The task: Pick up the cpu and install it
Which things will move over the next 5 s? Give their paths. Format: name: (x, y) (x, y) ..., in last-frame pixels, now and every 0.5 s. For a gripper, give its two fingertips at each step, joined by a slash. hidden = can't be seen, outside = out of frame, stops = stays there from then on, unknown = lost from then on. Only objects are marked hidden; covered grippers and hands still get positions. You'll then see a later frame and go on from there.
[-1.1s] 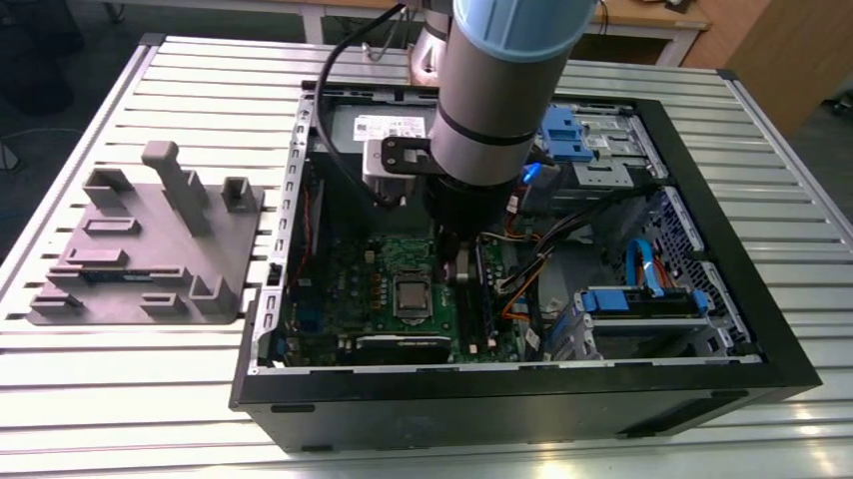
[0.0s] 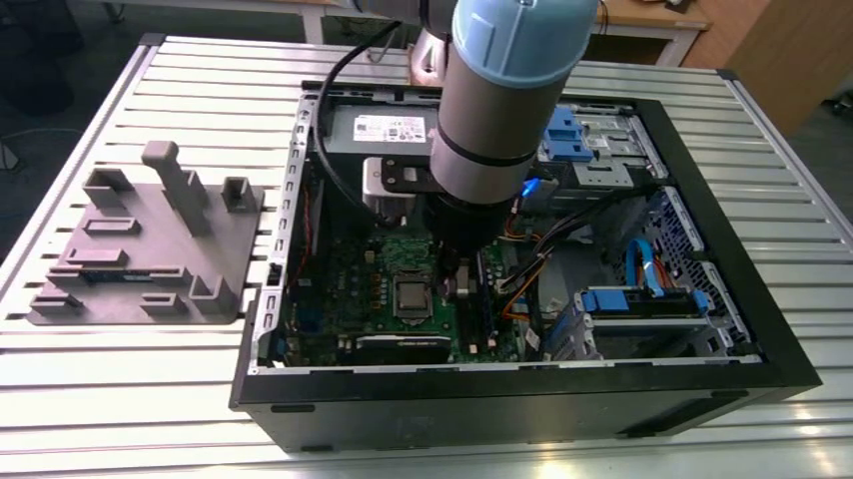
metal CPU socket lever: (439, 277) (439, 280) (439, 283) (439, 286) (439, 288) (439, 290) stops
gripper: (447, 298)/(447, 298) (447, 303)/(447, 303) (447, 307)/(447, 307) (447, 310)/(447, 310) (446, 311)/(446, 311) stops

